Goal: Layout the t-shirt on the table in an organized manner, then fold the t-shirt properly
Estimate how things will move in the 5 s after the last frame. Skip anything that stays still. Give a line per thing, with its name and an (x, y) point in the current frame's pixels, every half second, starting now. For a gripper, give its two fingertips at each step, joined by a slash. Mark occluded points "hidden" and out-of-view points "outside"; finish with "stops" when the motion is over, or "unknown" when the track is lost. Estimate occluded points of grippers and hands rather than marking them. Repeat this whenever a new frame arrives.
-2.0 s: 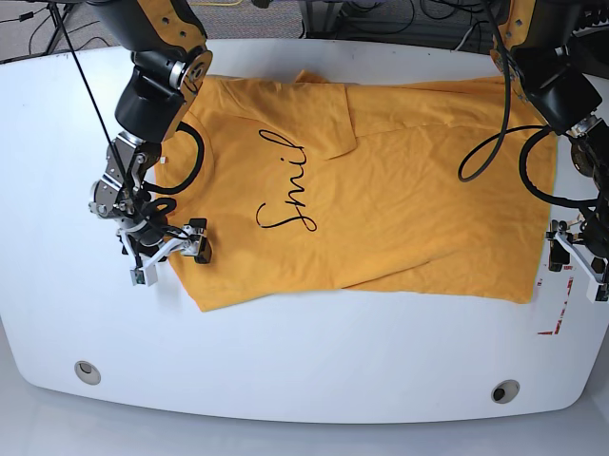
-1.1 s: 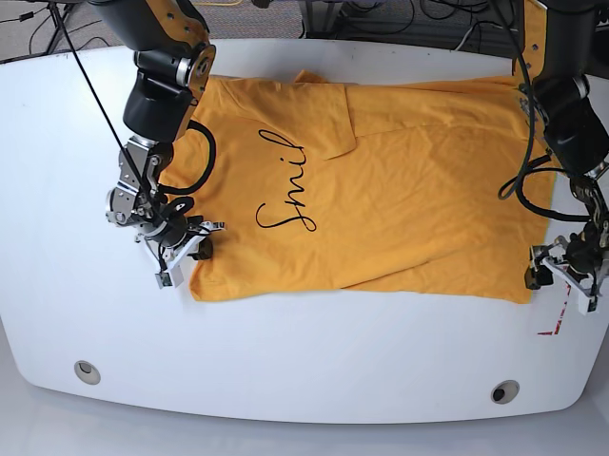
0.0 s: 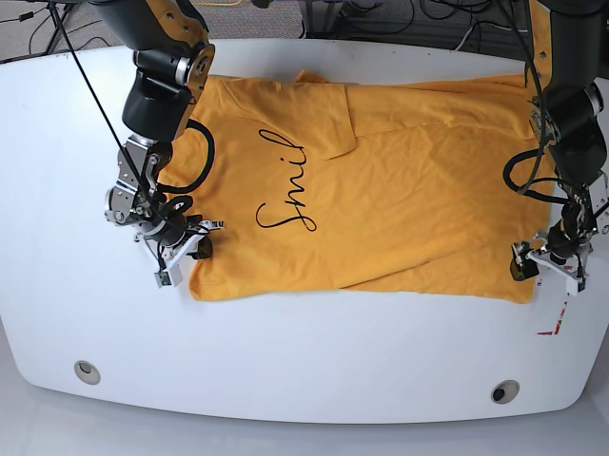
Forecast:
orange t-shirt: (356, 186) (353, 186) (347, 188) (339, 192) (338, 199) (338, 233) (333, 369) (318, 435) (308, 400) (297, 332) (281, 263)
robot's left gripper: (554, 265)/(519, 277) (510, 285)/(480, 289) (500, 290)/(498, 290) (499, 290)/(498, 290) (527, 300)/(527, 300) (540, 343)/(539, 343) (606, 453)/(604, 453) outside outside (561, 318)/(560, 318) (558, 243)/(557, 243)
robot's right gripper: (206, 257)/(205, 257) (204, 253)/(202, 253) (203, 254)/(202, 254) (189, 267)/(187, 267) (169, 279)/(167, 279) (155, 309)/(154, 309) (105, 430)/(103, 430) outside (55, 434)/(53, 435) (95, 288)/(93, 288) (106, 224)/(105, 224)

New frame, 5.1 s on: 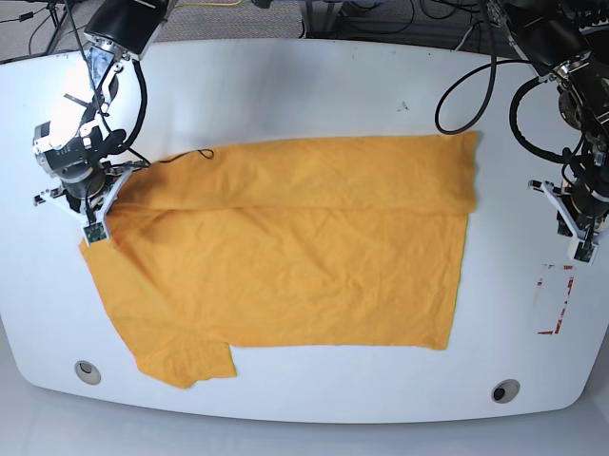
orange t-shirt: (278, 249) (278, 236) (278, 236) (278, 236) (278, 236) (278, 236) (277, 237) (279, 239) (294, 234) (317, 224) (325, 216)
robot's left gripper: (563, 235)/(562, 235) (558, 226)/(558, 225) (507, 228)/(506, 228) (496, 227)/(495, 227) (455, 209)/(454, 208) (440, 181)/(440, 181) (455, 165)/(454, 165) (465, 174)/(464, 173) (490, 172)/(489, 172) (511, 166)/(511, 165) (531, 157)/(530, 156)
robot's right gripper: (107, 214)/(105, 214) (126, 187)/(125, 187) (115, 196)/(113, 196) (106, 187)/(62, 197) (116, 194)/(62, 205) (126, 181)/(95, 184) (120, 180)/(99, 182) (113, 180)/(92, 182) (114, 183)/(92, 185) (135, 161)/(114, 163) (134, 147)/(113, 150)

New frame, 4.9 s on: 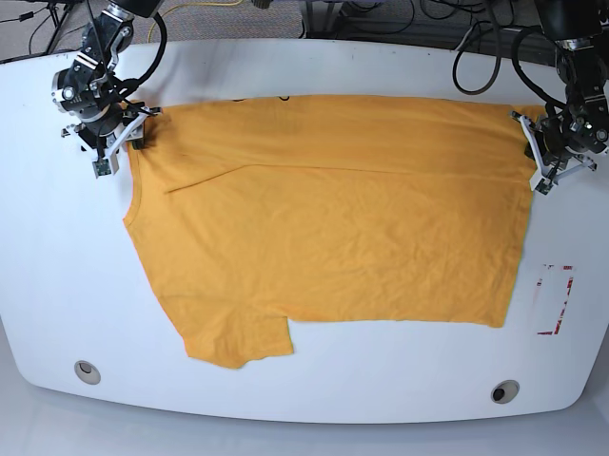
orange t-shirt: (325, 217) (322, 214) (319, 211) (316, 209) (316, 209) (316, 200) (315, 189) (315, 179) (314, 173) (312, 168) (312, 167)
robot's left gripper: (527, 158)/(526, 158) (530, 156)/(529, 155) (537, 170)/(536, 169) (541, 206)/(540, 206) (506, 222)/(504, 221) (516, 157)/(515, 157) (503, 137)/(502, 137) (515, 104)/(514, 103) (517, 102)/(516, 102) (531, 155)/(528, 154) (564, 249)/(530, 237)
robot's right gripper: (136, 148)/(115, 151) (131, 146)/(110, 149) (122, 152)/(100, 155) (138, 172)/(115, 177) (142, 213)/(119, 217) (163, 159)/(141, 163) (175, 146)/(154, 150) (169, 114)/(148, 118) (165, 109)/(143, 114) (146, 142)/(123, 148) (137, 220)/(115, 223)

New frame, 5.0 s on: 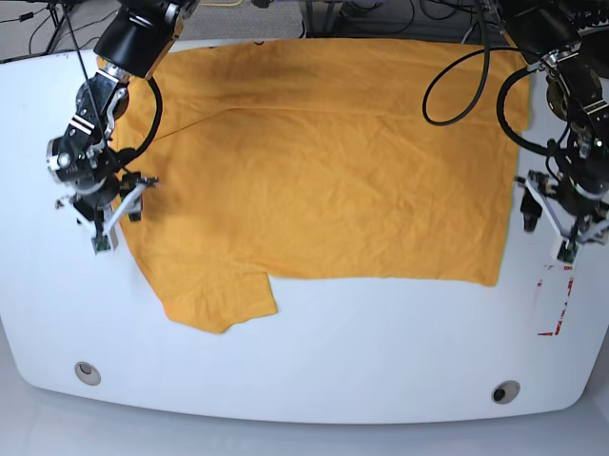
orange t-shirt: (312, 167) (312, 167) (312, 167) (312, 167) (312, 167) (312, 167) (312, 167) (312, 168) (315, 179) (314, 175) (319, 156)
robot's left gripper: (564, 249)/(530, 237) (559, 288)/(527, 282) (551, 290)/(520, 283) (551, 289)/(519, 282) (524, 273)/(490, 269) (510, 267)/(479, 268) (478, 273)/(460, 272) (470, 271)/(469, 271) (484, 288)/(483, 288) (492, 283)/(491, 282) (510, 249)/(508, 249)
robot's right gripper: (137, 220)/(115, 223) (152, 269)/(127, 268) (164, 267)/(138, 264) (158, 262)/(148, 261) (161, 262)/(159, 261) (160, 260)/(158, 260) (160, 260)/(158, 259) (160, 260)/(158, 260) (147, 274)/(145, 274) (127, 266)/(125, 267) (122, 232)/(120, 232)

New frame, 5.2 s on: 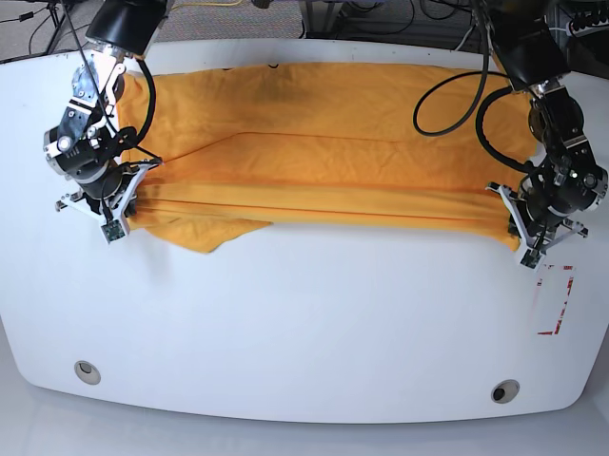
orange t-shirt: (322, 148) (323, 128) (331, 122) (341, 118) (343, 118) (343, 118) (343, 118) (343, 118) (345, 117) stops
robot's left gripper: (516, 232)/(514, 231) (511, 190)/(510, 189) (510, 158)/(509, 157) (536, 162)/(505, 145) (539, 178)/(508, 161) (558, 179)/(526, 164) (559, 178)/(527, 164) (555, 179)/(523, 164) (550, 179)/(518, 163) stops
robot's right gripper: (124, 214)/(122, 215) (112, 175)/(110, 175) (116, 149)/(114, 150) (133, 128)/(92, 139) (168, 184)/(128, 192) (220, 191)/(186, 201) (226, 199)/(211, 203) (221, 208)/(220, 208) (230, 178)/(229, 178) (259, 122)/(259, 122) (265, 95)/(244, 121)

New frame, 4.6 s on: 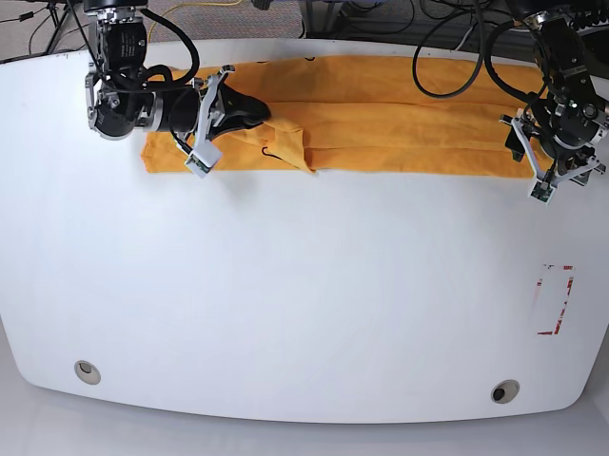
orange t-shirt: (349, 116) (349, 116) (349, 116) (355, 111) (359, 106) (359, 106) (359, 107) (359, 116) (348, 149) (325, 161) (322, 159)
robot's left gripper: (550, 178)/(518, 163) (548, 172)/(516, 156) (535, 144)/(504, 131) (536, 145)/(506, 132) (537, 146)/(506, 132) (536, 146)/(506, 132) (531, 142)/(510, 132) (535, 124)/(521, 120) (508, 153)/(495, 147) (494, 171)/(481, 165) (505, 189)/(486, 179)
robot's right gripper: (265, 118)/(263, 120) (263, 96)/(244, 118) (256, 112)/(244, 121) (275, 87)/(264, 97) (280, 75)/(272, 86) (283, 74)/(272, 90) (237, 105)/(223, 119) (220, 109)/(213, 115) (196, 152)/(189, 157) (177, 167)/(164, 176) (215, 157)/(189, 176)

